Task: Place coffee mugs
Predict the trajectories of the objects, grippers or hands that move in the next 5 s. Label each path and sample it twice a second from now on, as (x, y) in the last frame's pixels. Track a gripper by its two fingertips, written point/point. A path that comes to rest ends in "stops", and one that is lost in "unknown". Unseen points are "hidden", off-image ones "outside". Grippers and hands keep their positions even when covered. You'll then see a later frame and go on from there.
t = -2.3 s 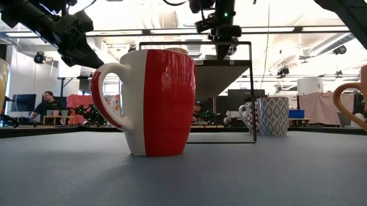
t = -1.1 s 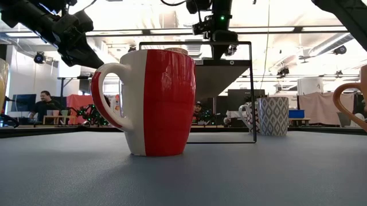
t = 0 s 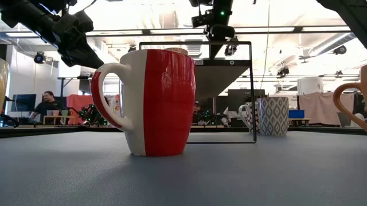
robot's right gripper: (208, 48)/(208, 48) (210, 52)/(210, 51) (205, 49)/(205, 49) (209, 40)/(209, 39) (221, 48)/(221, 48) (214, 55)/(215, 55) (220, 57)/(220, 57) (233, 60)/(233, 60) (260, 78)/(262, 80) (259, 99)/(261, 100) (260, 102)/(260, 102)

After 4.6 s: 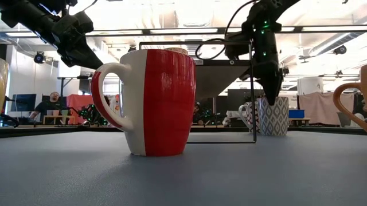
grey diamond-patterned mug: (272, 116) (275, 116) (282, 112) (266, 86) (242, 66) (230, 61) (223, 62) (217, 64) (214, 64) (211, 65) (209, 65)
robot's right gripper: (260, 100)/(261, 101) (261, 102)/(261, 102) (269, 97)/(269, 97) (254, 70)/(254, 70) (235, 40)/(235, 40) (219, 42)/(219, 42) (214, 44)/(215, 45) (206, 41)/(206, 42) (197, 36)/(197, 37) (201, 30)/(202, 31) (214, 36)/(215, 37)

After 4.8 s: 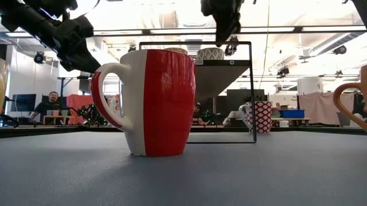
yellow and white mug: (0, 100) (0, 100) (0, 100) (0, 100) (0, 100) (0, 99) (1, 92) (3, 57) (69, 33) (114, 35) (141, 40)
robot's left gripper: (103, 74)/(103, 71) (103, 73)/(103, 70) (104, 72)/(104, 69) (99, 77)/(99, 71) (73, 58)/(69, 48) (2, 69)/outside outside (7, 53)/(7, 53) (72, 26)/(72, 26) (111, 32)/(111, 32) (140, 35)/(140, 35)
robot's right gripper: (215, 34)/(216, 35) (209, 37)/(209, 38) (208, 33)/(209, 34) (217, 26)/(218, 28) (235, 14)/(235, 16) (253, 7)/(253, 10) (252, 6)/(253, 10) (251, 8)/(251, 11) (252, 8)/(251, 11) (251, 10)/(251, 13) (250, 12)/(249, 14)

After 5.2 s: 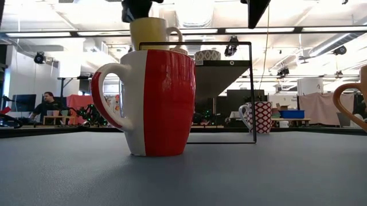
yellow and white mug: (151, 42) (158, 46) (165, 50) (168, 51) (167, 51) (169, 52) (173, 53) stops
robot's left gripper: (148, 37)/(148, 37) (159, 44)/(159, 44) (161, 46)/(162, 45) (161, 35)/(162, 34) (131, 32)/(132, 30) (144, 47)/(145, 45) (155, 48)/(156, 46) (158, 49)/(159, 47) (158, 49)/(158, 47) (158, 48)/(158, 46) (150, 41)/(150, 38)
robot's right gripper: (249, 12)/(248, 14) (241, 18)/(241, 19) (215, 17)/(215, 18) (203, 25)/(204, 26) (194, 38)/(194, 39) (187, 41)/(188, 42) (188, 44)/(189, 45) (191, 49)/(192, 49) (189, 48)/(190, 49) (188, 47)/(189, 48) (199, 53)/(200, 53)

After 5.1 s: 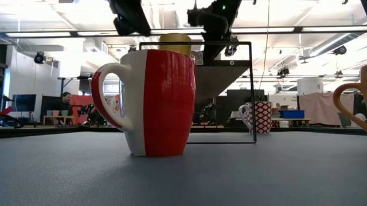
red lattice-patterned mug: (257, 117) (257, 117) (257, 117) (257, 117) (257, 117) (259, 117) (268, 111) (265, 83) (255, 56) (245, 43) (236, 42)
robot's left gripper: (149, 35)/(149, 32) (132, 6)/(130, 1) outside outside outside outside outside outside outside stops
robot's right gripper: (199, 49)/(200, 49) (235, 44)/(237, 45) (253, 78)/(256, 78) (255, 92)/(257, 92) (250, 96)/(251, 95) (251, 101)/(252, 101) (256, 96)/(256, 96) (254, 63)/(254, 63) (246, 26)/(246, 26) (245, 9)/(245, 9) (235, 5)/(235, 5)

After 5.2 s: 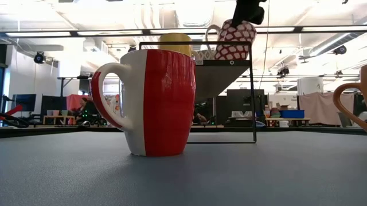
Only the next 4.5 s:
red lattice-patterned mug: (233, 45) (226, 41) (225, 45) (225, 46) (222, 45) (220, 44) (220, 44) (220, 44) (221, 44) (224, 44)
robot's left gripper: outside outside outside outside outside outside (109, 1)/outside stops
robot's right gripper: (231, 12)/(231, 12) (218, 2)/(219, 2) (220, 20)/(220, 20) (220, 18)/(220, 18) (218, 16)/(218, 16) (216, 9)/(216, 13) (222, 0)/(221, 4) outside/(223, 2) (226, 13)/(225, 15) (220, 14)/(220, 14)

